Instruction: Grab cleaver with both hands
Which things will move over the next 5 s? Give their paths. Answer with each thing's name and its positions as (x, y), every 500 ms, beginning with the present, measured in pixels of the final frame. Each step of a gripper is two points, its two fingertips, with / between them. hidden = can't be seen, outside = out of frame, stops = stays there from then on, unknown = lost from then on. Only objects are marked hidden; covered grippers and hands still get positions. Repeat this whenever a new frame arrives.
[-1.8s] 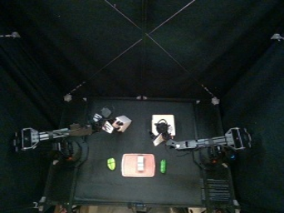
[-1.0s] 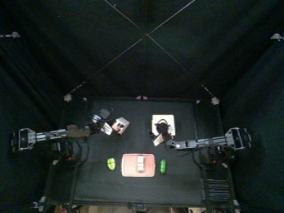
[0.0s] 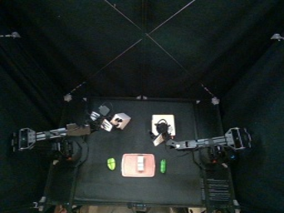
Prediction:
cleaver with black handle: (118, 122) (118, 122) (114, 124) (111, 127) (116, 135) (126, 151) (129, 158) (129, 157) (130, 153) stops
robot's left gripper: (111, 117)/(115, 120) (112, 117)/(115, 120) (107, 119)/(110, 122) (107, 125)/(109, 129) (108, 132)/(110, 137) (122, 148)/(121, 153) (121, 154)/(120, 159) (121, 152)/(120, 157) (121, 149)/(119, 154) (120, 147)/(119, 152) (120, 147)/(119, 152)
robot's right gripper: (148, 132)/(155, 125) (148, 132)/(155, 125) (148, 132)/(155, 125) (148, 132)/(155, 125) (148, 132)/(155, 126) (149, 136)/(156, 129) (152, 145)/(158, 137) (151, 146)/(157, 138) (151, 146)/(157, 138) (151, 147)/(157, 138) (151, 151)/(157, 142)

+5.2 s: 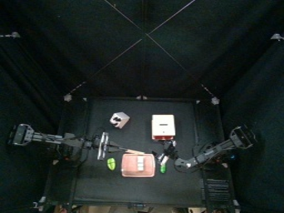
robot's right gripper: (150, 152)/(156, 143) (147, 158)/(150, 148) (145, 154)/(147, 144) (159, 132)/(163, 128) (163, 127)/(169, 124) (159, 139)/(164, 133) (152, 146)/(154, 137) (148, 154)/(147, 144) (144, 155)/(144, 145) (144, 153)/(144, 148) (145, 150)/(145, 149)

